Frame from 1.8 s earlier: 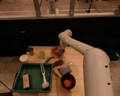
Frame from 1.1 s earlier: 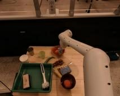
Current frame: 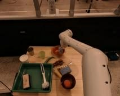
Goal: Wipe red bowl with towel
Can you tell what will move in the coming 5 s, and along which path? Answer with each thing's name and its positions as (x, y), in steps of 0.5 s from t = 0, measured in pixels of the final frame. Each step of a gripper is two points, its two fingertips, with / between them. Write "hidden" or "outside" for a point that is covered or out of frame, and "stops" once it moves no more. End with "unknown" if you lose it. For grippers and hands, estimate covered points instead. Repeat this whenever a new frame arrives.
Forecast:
blue-gray towel: (61, 50) (58, 49) (56, 51) (59, 51) (60, 50) (56, 50) (57, 52) (60, 52) (61, 50) (61, 52) (60, 53)
robot's right gripper: (63, 49)/(63, 48) (60, 47)/(59, 47) (58, 50)/(57, 49) (62, 51)/(62, 51) (62, 49)/(62, 48) (58, 49)/(58, 48) (57, 52)/(57, 51) (63, 51)/(63, 50) (61, 48)/(60, 48) (57, 49)/(57, 49) (59, 52)/(58, 52)

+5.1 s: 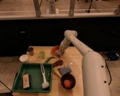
blue-gray towel: (60, 53) (60, 50) (59, 48) stops
robot's right gripper: (61, 52)/(60, 52) (63, 49)/(62, 48) (61, 47)/(60, 47) stops

